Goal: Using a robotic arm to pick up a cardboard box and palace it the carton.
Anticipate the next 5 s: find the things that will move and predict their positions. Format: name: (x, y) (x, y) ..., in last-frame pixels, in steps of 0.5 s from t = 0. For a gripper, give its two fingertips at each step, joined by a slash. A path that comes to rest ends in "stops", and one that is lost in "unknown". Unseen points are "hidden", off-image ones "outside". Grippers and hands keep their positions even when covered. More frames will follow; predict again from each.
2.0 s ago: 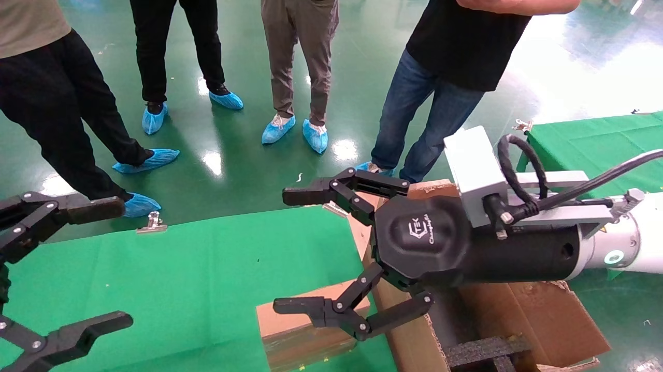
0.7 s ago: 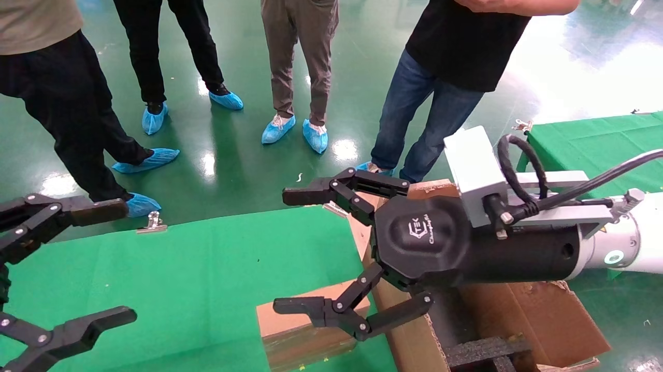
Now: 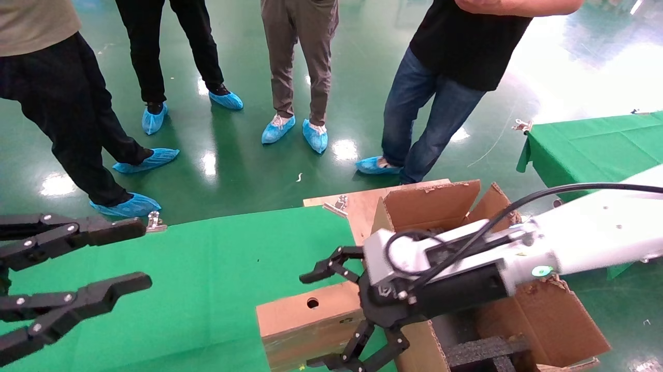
small brown cardboard box: (314, 329) (314, 329) (314, 329) (314, 329) (314, 329) (314, 332) (317, 257) (320, 183) (368, 155) (477, 174) (508, 210)
robot's left gripper: (93, 288)/(87, 235) (97, 267)/(95, 251) (97, 261)/(97, 256) (97, 264)/(96, 253) (95, 281)/(90, 239) (84, 305)/(76, 224) (75, 317)/(67, 218) stops
robot's right gripper: (313, 346)/(306, 282) (320, 336)/(306, 284) (330, 332)/(310, 287) (331, 333)/(309, 289) (326, 331)/(309, 294) (319, 323)/(310, 304) (316, 274)/(312, 263) (329, 168)/(326, 158) (388, 137)/(387, 128) (480, 157)/(480, 149) (504, 187)/(504, 179)

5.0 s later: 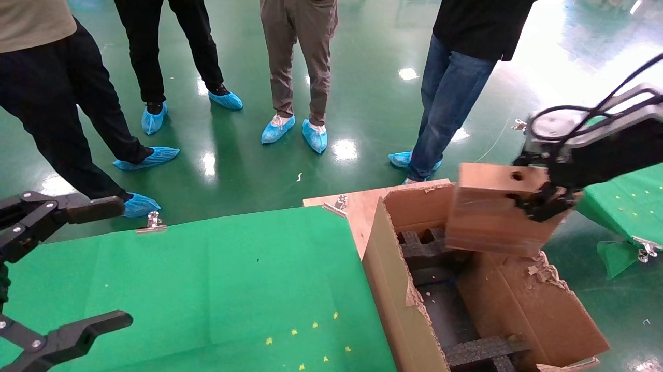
small brown cardboard box: (508, 210) (510, 220) (512, 230) (515, 238) (518, 245) (522, 251) (526, 256) (519, 264) (510, 272) (504, 280) (499, 287)
robot's right gripper: (504, 187)/(504, 179) (499, 191)/(499, 184) (515, 205)/(519, 200) (527, 220)/(533, 217) (527, 223)/(533, 220) (526, 226)/(533, 224) (530, 235)/(537, 233) (521, 244)/(528, 242) (511, 252)/(517, 251) (501, 262)/(507, 260) (494, 276)/(499, 274)

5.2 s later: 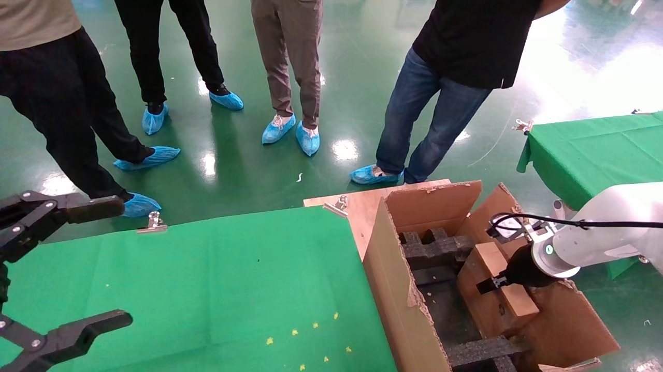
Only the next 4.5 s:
small brown cardboard box: (497, 290) (495, 294) (493, 296) (491, 297) (485, 301) (480, 304) stops
robot's right gripper: (492, 281)/(498, 279) (488, 289)/(493, 287) (487, 291)/(493, 289) (484, 288)/(498, 282) (474, 256)/(498, 246) (441, 182)/(471, 170) (418, 155)/(449, 144) (395, 170)/(424, 155) (345, 201)/(368, 177) (308, 230)/(324, 191)

